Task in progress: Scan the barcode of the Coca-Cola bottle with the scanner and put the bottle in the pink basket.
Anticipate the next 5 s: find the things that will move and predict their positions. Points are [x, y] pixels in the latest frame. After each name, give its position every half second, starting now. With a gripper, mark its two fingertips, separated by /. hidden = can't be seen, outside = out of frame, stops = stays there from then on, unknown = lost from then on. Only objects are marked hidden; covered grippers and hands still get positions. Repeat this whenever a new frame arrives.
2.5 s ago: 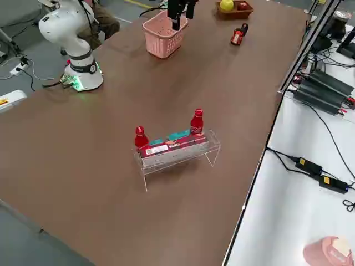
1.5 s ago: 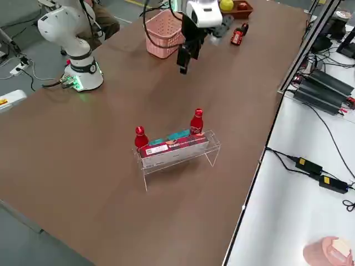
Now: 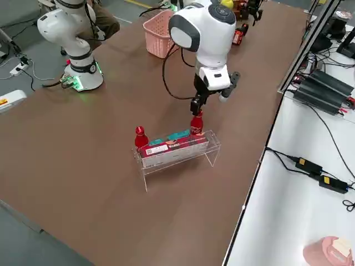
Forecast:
red Coca-Cola bottle: [196, 125] [197, 125] [197, 126] [197, 125] [199, 123] [198, 110] [195, 84] [205, 64] [213, 46] [218, 36] [221, 35]
red and black barcode scanner: [239, 35] [239, 35] [239, 35] [239, 35] [240, 35] [241, 35] [243, 32] [249, 26] [254, 20] stops
left gripper: [195, 114]/[204, 104] [195, 115]/[202, 107] [196, 116]/[201, 110] [197, 116]/[201, 111] [198, 113]/[202, 108] [198, 98]/[202, 94] [198, 69]/[201, 66] [207, 51]/[210, 48] [214, 35]/[217, 32] [216, 29]/[219, 26] [219, 28]/[222, 25]
right gripper: [242, 21]/[254, 25] [241, 23]/[253, 28] [241, 26]/[253, 30] [241, 28]/[252, 32] [241, 31]/[250, 35] [241, 33]/[249, 36] [242, 32]/[250, 35] [248, 24]/[256, 27] [253, 18]/[261, 21] stops

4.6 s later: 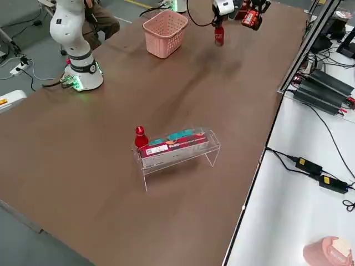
red Coca-Cola bottle: [219, 34] [222, 35] [224, 36] [227, 37] [229, 36] [232, 35] [233, 34] [234, 35] [226, 30] [205, 18] [183, 6]
red and black barcode scanner: [252, 17] [251, 19] [251, 20] [250, 22] [250, 22] [251, 22] [251, 22] [251, 22] [251, 22] [250, 23] [249, 25]
left gripper: [217, 27]/[220, 24] [219, 28]/[222, 26] [221, 29]/[224, 27] [224, 30]/[227, 28] [226, 30]/[229, 27] [228, 29]/[231, 26] [229, 29]/[233, 26] [230, 30]/[233, 27] [230, 30]/[234, 27] outside outside
right gripper: [252, 15]/[260, 18] [251, 16]/[258, 19] [250, 17]/[257, 20] [248, 18]/[256, 21] [249, 18]/[256, 21] [249, 18]/[257, 21] [250, 18]/[257, 21] [250, 18]/[257, 21] [249, 19]/[257, 22] [249, 21]/[256, 24] [248, 23]/[255, 27]

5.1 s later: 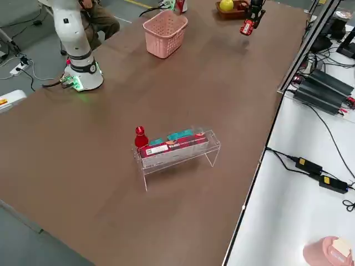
red Coca-Cola bottle: [179, 4] [178, 11] [177, 19] [174, 29] [173, 30] stops
red and black barcode scanner: [249, 25] [247, 29] [245, 33] stops
left gripper: outside outside [177, 9]/[180, 6] [174, 19]/[177, 17] [176, 19]/[180, 15] [178, 18]/[183, 13] [181, 21]/[188, 14] [186, 31]/[196, 20] [184, 34]/[197, 22] [175, 33]/[190, 21] [172, 35]/[187, 23]
right gripper: [248, 23]/[255, 27] [245, 27]/[252, 31] [242, 30]/[250, 33] [242, 32]/[250, 34] [244, 30]/[254, 33] [246, 28]/[257, 31] [247, 27]/[260, 30] outside outside outside outside

